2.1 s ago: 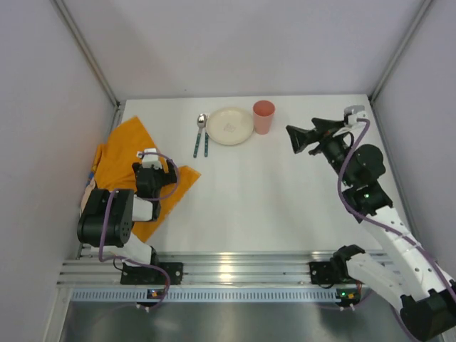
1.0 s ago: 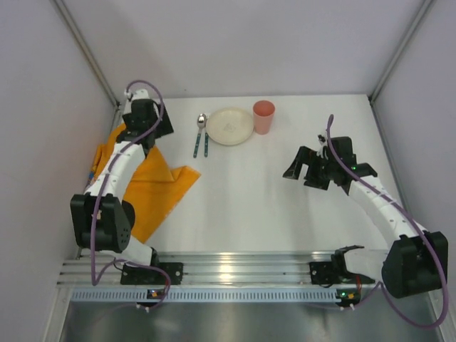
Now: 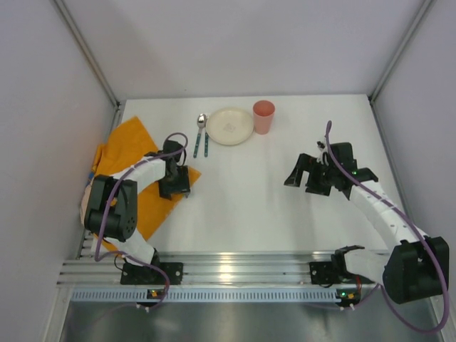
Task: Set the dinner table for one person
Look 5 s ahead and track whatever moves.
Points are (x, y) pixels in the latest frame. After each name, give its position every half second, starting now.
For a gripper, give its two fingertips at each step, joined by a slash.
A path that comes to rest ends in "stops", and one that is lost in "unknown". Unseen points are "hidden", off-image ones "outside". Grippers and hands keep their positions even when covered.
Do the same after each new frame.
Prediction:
orange Mickey Mouse placemat: (134, 181) (145, 180) (196, 189) (210, 191) (218, 193) (221, 195) (230, 199) (240, 199) stops
cream plate: (229, 126) (229, 126) (229, 126) (229, 126) (229, 126) (229, 126) (229, 126) (229, 126) (229, 126) (232, 126) (241, 118)
pink cup: (264, 117) (264, 117) (264, 117) (264, 117) (264, 117) (264, 117) (264, 117) (264, 117) (264, 117) (270, 118) (299, 122)
robot's left gripper: (171, 199)/(186, 196) (181, 196)/(181, 196) (267, 183)/(289, 181) (216, 145)/(237, 135) (164, 187)/(186, 179) (167, 207)/(188, 199) (183, 224)/(206, 218) (193, 166)/(217, 159) (205, 143)/(224, 135) (215, 141)/(224, 136) (220, 133)/(220, 133)
robot's right gripper: (286, 183)/(306, 189) (291, 186)/(312, 192) (298, 189)/(320, 196) (290, 187)/(310, 195) (263, 176)/(263, 176) (271, 189)/(271, 189) (299, 179)/(299, 179) (308, 180)/(310, 181) (309, 171)/(323, 175) (310, 176)/(325, 180) (307, 167)/(322, 170)

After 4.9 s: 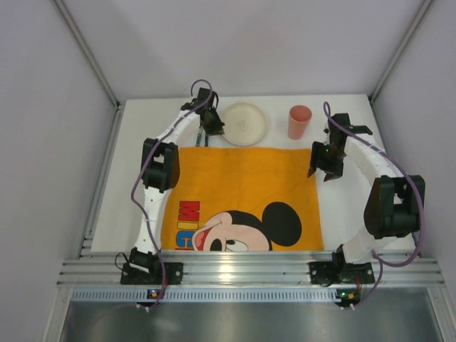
cream plate: (243, 124) (236, 102) (239, 190) (239, 193) (238, 196) stops
pink cup: (299, 122) (299, 122) (299, 122) (300, 124) (300, 127) (297, 147) (294, 163) stops
spoon with green handle: (199, 135) (199, 135) (199, 135) (199, 135) (199, 135) (199, 135) (199, 135) (199, 135) (196, 134) (189, 124) (188, 96)
robot's left gripper: (222, 133)/(222, 133) (210, 112)/(210, 112) (213, 192)/(213, 192) (202, 194)/(221, 192) (200, 186)/(220, 185) (194, 159)/(213, 156) (189, 141)/(208, 136) (185, 134)/(201, 131) (188, 139)/(198, 138) (193, 130)/(193, 130) (188, 97)/(189, 96)
robot's right gripper: (310, 176)/(324, 179) (309, 112)/(324, 116) (305, 118)/(319, 122) (308, 123)/(310, 123) (312, 119)/(313, 119) (307, 155)/(307, 155) (298, 158)/(312, 160) (305, 151)/(324, 153) (312, 154)/(332, 156) (314, 149)/(333, 150) (284, 132)/(304, 134)

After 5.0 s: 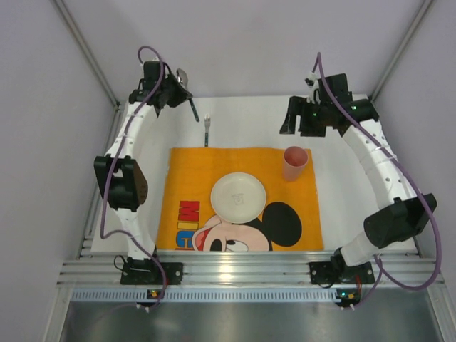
spoon with green handle: (188, 94) (231, 119) (242, 120) (244, 123) (244, 125) (264, 149) (278, 176) (277, 194) (271, 203) stops
robot's left gripper: (190, 97)/(191, 97) (235, 125)/(236, 124) (243, 122)/(243, 121) (244, 125)/(245, 125) (245, 128)/(246, 128) (219, 148)/(239, 139) (195, 152)/(215, 142) (196, 156)/(217, 146) (193, 154)/(213, 144) (193, 136)/(210, 129) (202, 135)/(214, 134)
robot's right gripper: (281, 132)/(299, 134) (241, 140)/(255, 141) (239, 152)/(249, 153) (241, 154)/(247, 154) (244, 154)/(245, 154) (265, 175)/(266, 175) (278, 202)/(279, 202) (278, 221)/(279, 221) (265, 224)/(278, 226) (267, 213)/(281, 215) (275, 212)/(290, 212)

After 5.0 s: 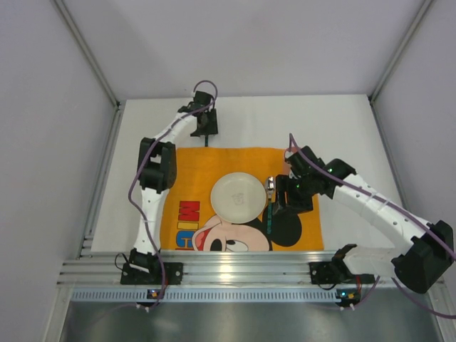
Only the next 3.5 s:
fork with green handle: (207, 135) (204, 134) (186, 140) (191, 192) (199, 205) stops
robot's left gripper: (200, 136)/(214, 134) (204, 130)/(205, 130) (189, 120)/(190, 120) (191, 192)/(191, 192) (194, 202)/(206, 202) (164, 167)/(188, 166) (150, 176)/(173, 175) (146, 169)/(169, 166)
robot's right gripper: (275, 212)/(290, 213) (271, 206)/(287, 206) (258, 184)/(276, 182) (254, 182)/(275, 178) (259, 188)/(282, 184) (271, 177)/(294, 172) (290, 175)/(314, 168) (275, 173)/(298, 168)

